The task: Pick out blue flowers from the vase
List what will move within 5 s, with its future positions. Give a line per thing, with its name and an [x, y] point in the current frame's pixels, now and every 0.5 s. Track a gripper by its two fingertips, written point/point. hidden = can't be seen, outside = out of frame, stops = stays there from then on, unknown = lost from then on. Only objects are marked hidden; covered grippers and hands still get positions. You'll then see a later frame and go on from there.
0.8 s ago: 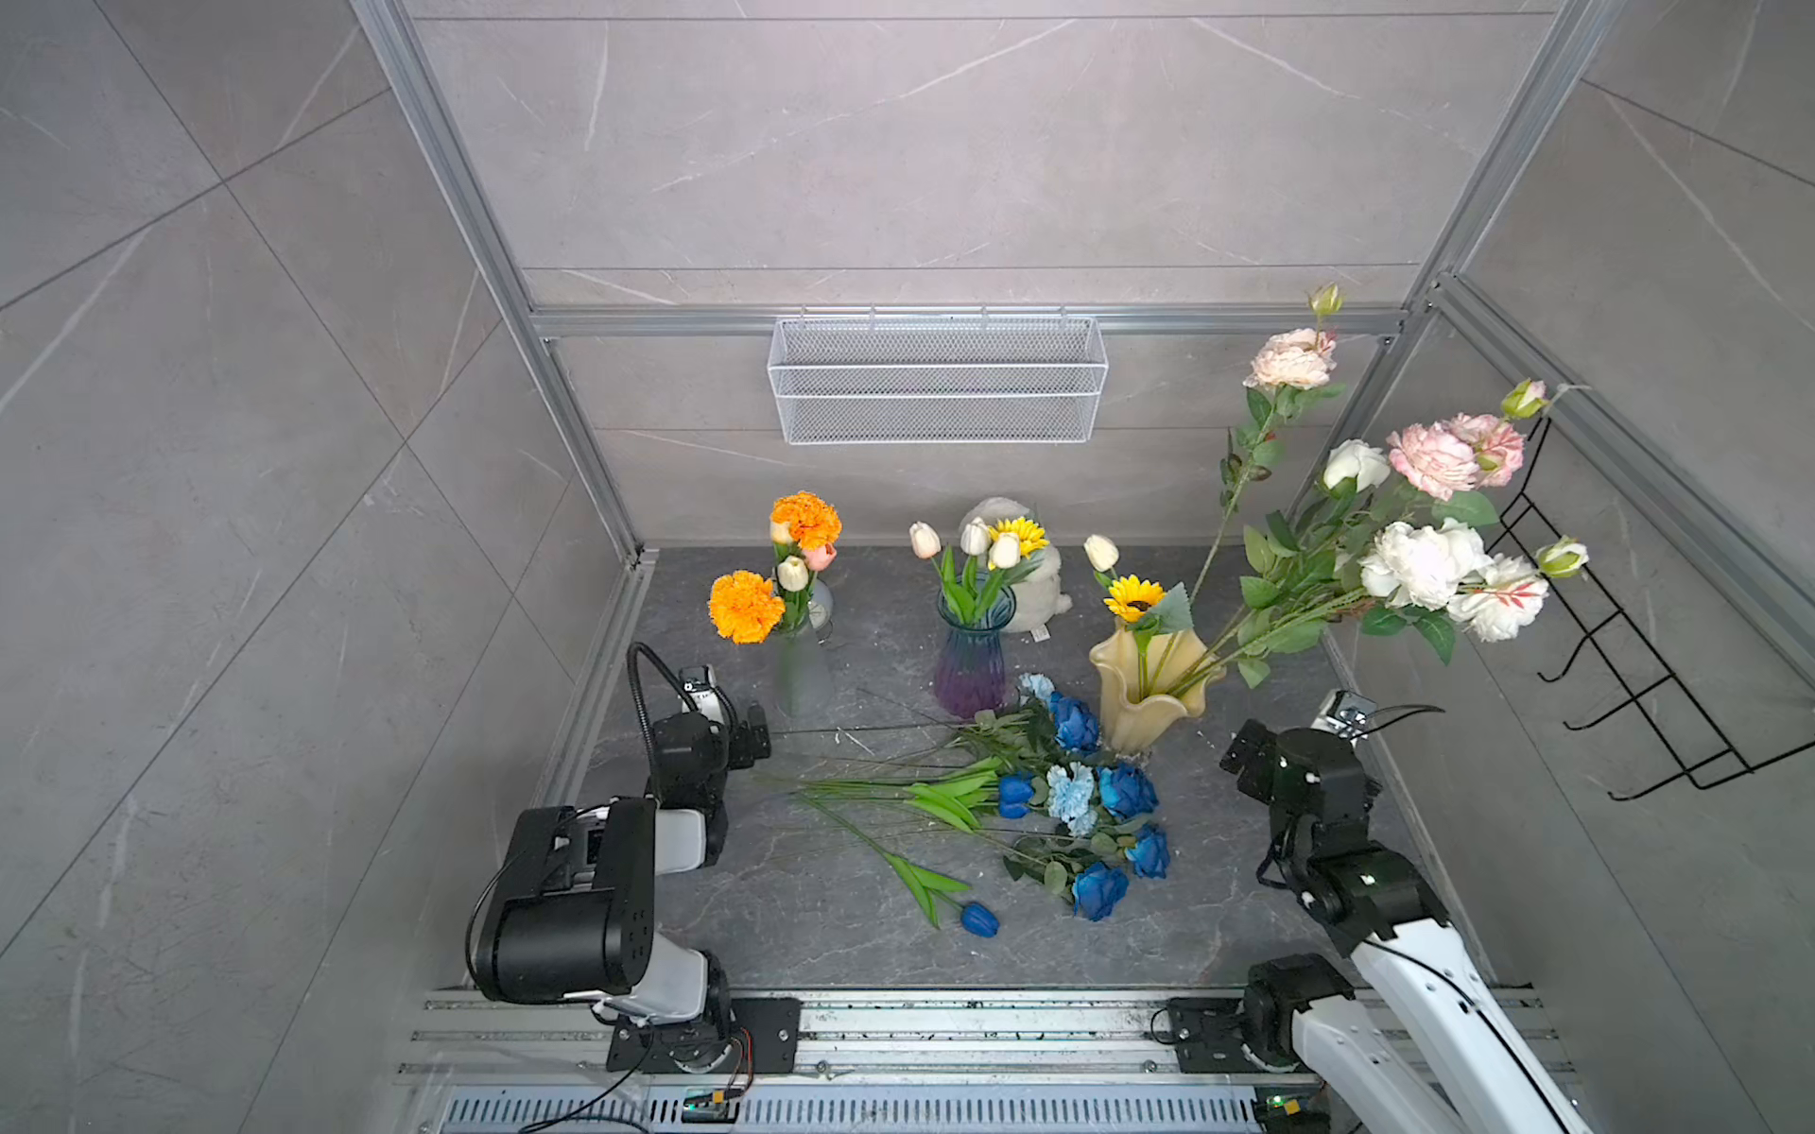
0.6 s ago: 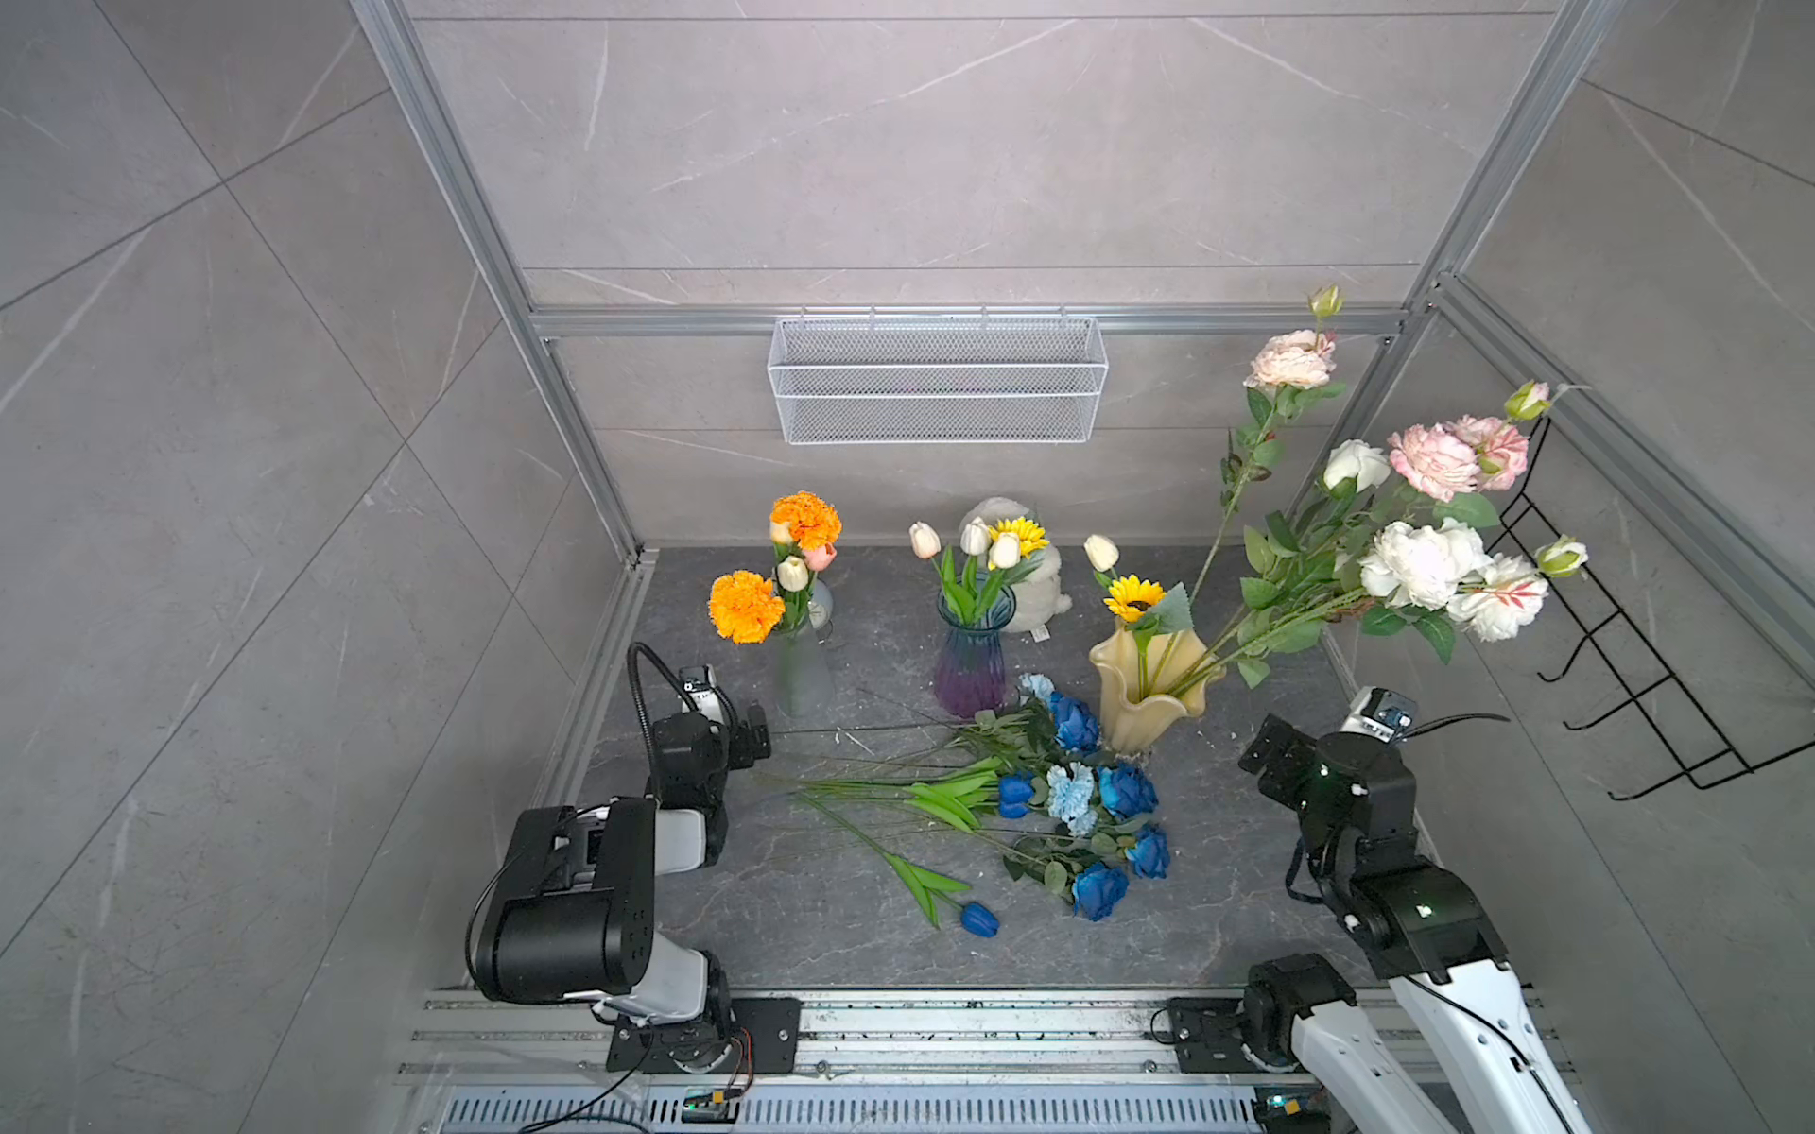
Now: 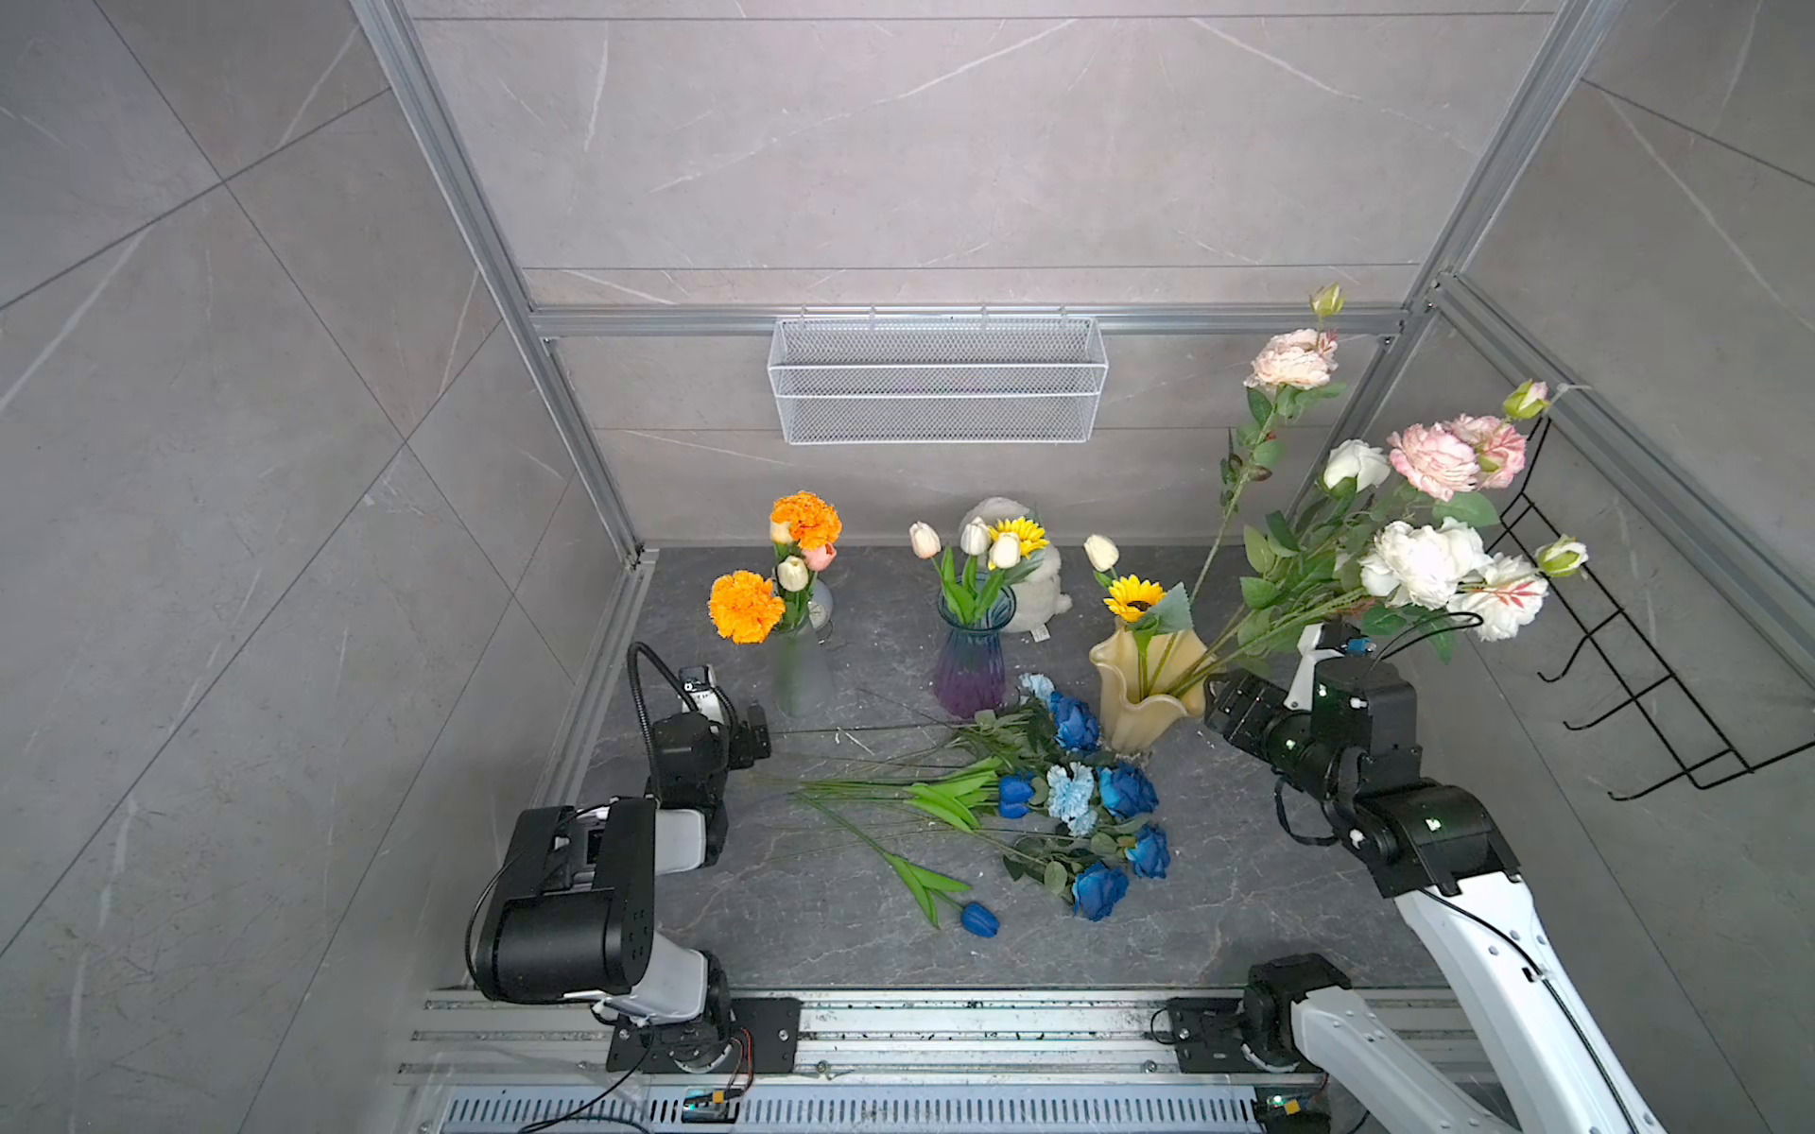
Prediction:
beige ruffled vase with flowers: [1146, 689] [1143, 688] [1141, 686] [1139, 686] [1136, 682] [1130, 660] [1122, 640] stops
robot's right gripper: [1208, 680]/[1263, 707] [1186, 662]/[1221, 686] [1181, 681]/[1194, 691] [1176, 684]/[1186, 690] [1178, 680]/[1187, 686] [1180, 649]/[1189, 656] [1172, 625]/[1180, 631] [1165, 610]/[1173, 616] [1155, 599]/[1178, 615] [1151, 571]/[1212, 611] [1191, 667]/[1270, 691]

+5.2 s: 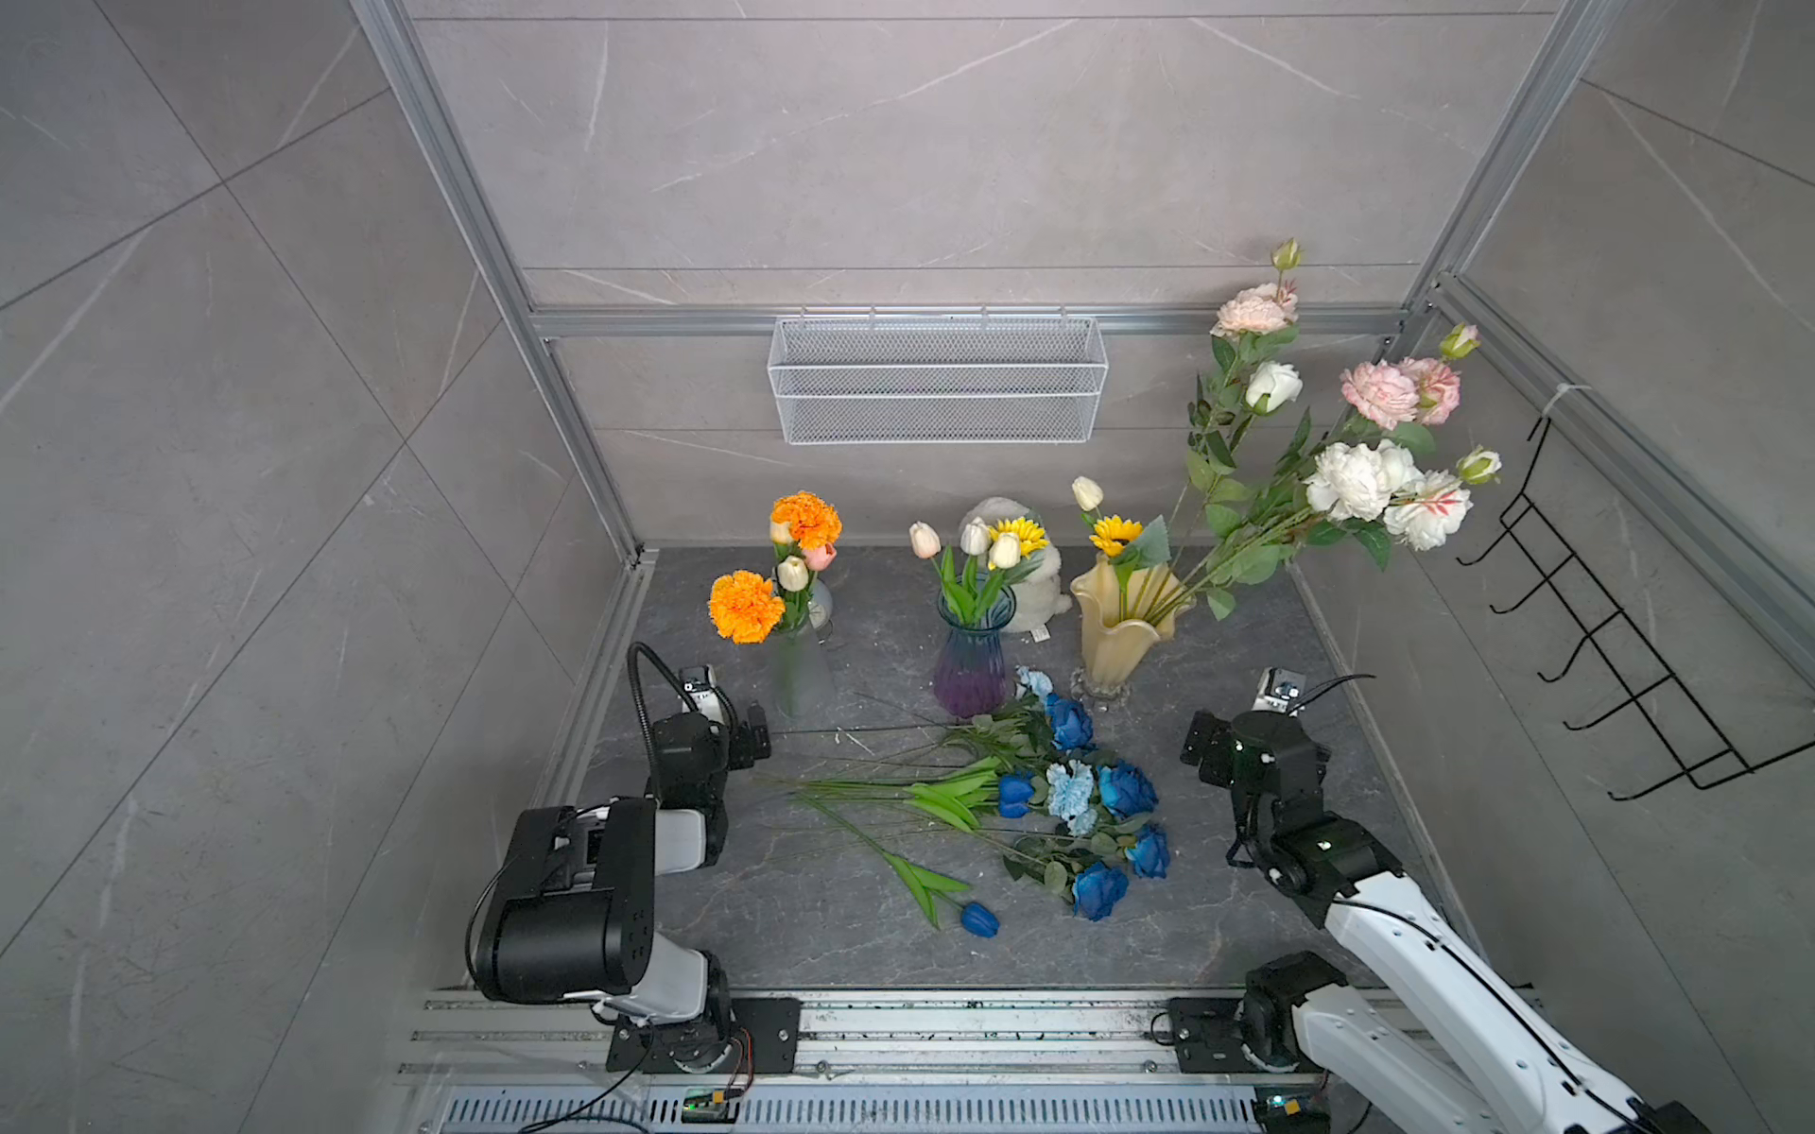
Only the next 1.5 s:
robot's right gripper: [1204, 714]/[1287, 736] [1144, 722]/[1218, 721] [1135, 726]/[1205, 720] [1135, 695]/[1202, 690]

